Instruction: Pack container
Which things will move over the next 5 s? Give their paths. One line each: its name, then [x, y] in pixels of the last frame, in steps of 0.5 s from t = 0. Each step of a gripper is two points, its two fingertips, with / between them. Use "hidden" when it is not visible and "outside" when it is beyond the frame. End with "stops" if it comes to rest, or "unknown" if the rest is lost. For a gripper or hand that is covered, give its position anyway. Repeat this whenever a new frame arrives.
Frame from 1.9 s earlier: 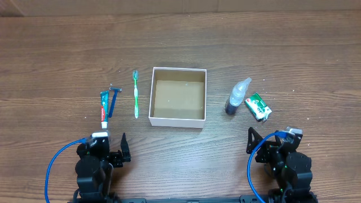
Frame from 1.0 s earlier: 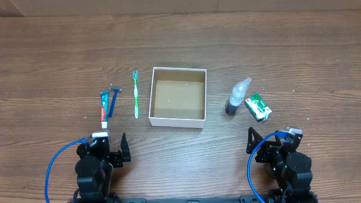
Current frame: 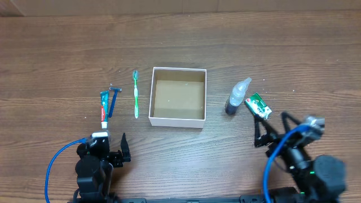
clear bottle with dark liquid: [237, 97] [237, 97] [237, 97] [236, 95] [230, 89] [205, 93] [200, 93] stops
right gripper: [256, 115]/[284, 112] [244, 85]/[259, 75] [230, 90]/[250, 95] [232, 92]/[243, 95] [224, 87]/[235, 90] [199, 91]/[211, 92] [230, 87]/[253, 89] [244, 97]/[270, 99] [248, 108]/[265, 108] [239, 97]/[265, 98] [242, 100]/[267, 103]

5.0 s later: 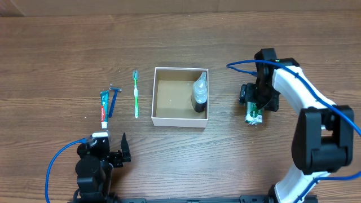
green and white soap packet: [254, 112] [254, 116] [233, 100] hidden [184, 92] stops
left gripper: [92, 134]/[124, 133] [92, 134]/[124, 133] [92, 134]/[124, 133] [92, 134]/[124, 133] [92, 134]/[124, 133] [92, 134]/[124, 133] [90, 128]/[122, 127] [80, 100]/[111, 96] [82, 92]/[108, 88] [95, 104]/[112, 102] [99, 105]/[108, 104]
right gripper: [242, 100]/[267, 103] [246, 109]/[262, 111] [212, 95]/[228, 98] [173, 98]/[191, 101] [217, 83]/[245, 83] [244, 74]/[269, 78] [254, 70]/[279, 76] stops

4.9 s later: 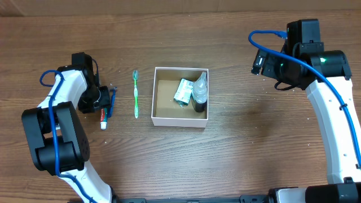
clear bottle with dark liquid: [200, 93] [200, 93] [200, 93] [200, 93] [200, 93] [202, 94] [205, 96] stops
green and white soap packet: [184, 92] [184, 92] [184, 92] [184, 92] [184, 92] [186, 92] [189, 93] stops
toothpaste tube: [104, 110] [103, 112] [151, 74] [160, 68] [165, 65] [165, 65] [165, 65] [165, 65] [165, 65] [160, 51] [168, 76]
left gripper: [98, 105]/[108, 104] [100, 106]/[105, 105] [148, 68]/[154, 70] [133, 63]/[147, 64] [137, 63]/[150, 70] [145, 63]/[156, 73] [150, 63]/[160, 72] [151, 66]/[159, 73] [151, 70]/[157, 75] [149, 58]/[153, 61] [160, 81]/[164, 84]

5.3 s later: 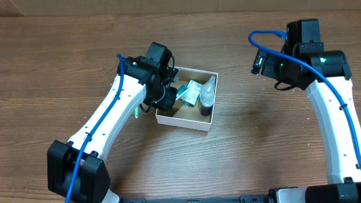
blue razor: hidden [115, 101] [115, 101] [118, 100] [152, 90] [178, 86] [185, 92] [192, 99] [197, 103] stops
green toothbrush: [136, 94] [136, 94] [136, 94] [136, 94] [136, 94] [136, 94] [136, 94] [136, 94] [137, 90] [139, 79] [170, 78]
left gripper: [168, 100]/[171, 104] [116, 95]/[135, 95] [110, 95]/[122, 95] [117, 94]/[122, 94] [152, 84]/[157, 85] [170, 79]/[175, 80] [157, 83]/[162, 83] [143, 86]/[148, 86] [135, 84]/[140, 84] [137, 72]/[142, 72] [165, 71]/[172, 73]

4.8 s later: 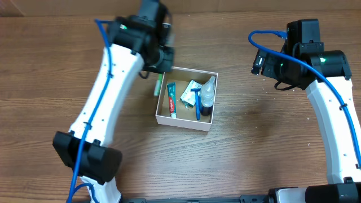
green toothbrush: [162, 70] [186, 94] [186, 98] stops
left gripper: [161, 64]/[166, 65] [173, 85]/[184, 89] [113, 85]/[152, 87] [57, 140]/[99, 135] [68, 140]/[106, 135] [90, 128]/[124, 125] [92, 130]/[124, 125] [93, 132]/[125, 125] stops
right gripper: [254, 70]/[278, 76] [254, 70]/[278, 76] [254, 70]/[278, 76] [254, 70]/[278, 76] [254, 70]/[278, 76] [254, 71]/[278, 76] [254, 71]/[278, 76] [254, 71]/[278, 77] [259, 61]/[288, 65] [259, 104]/[290, 105] [255, 119]/[285, 120]

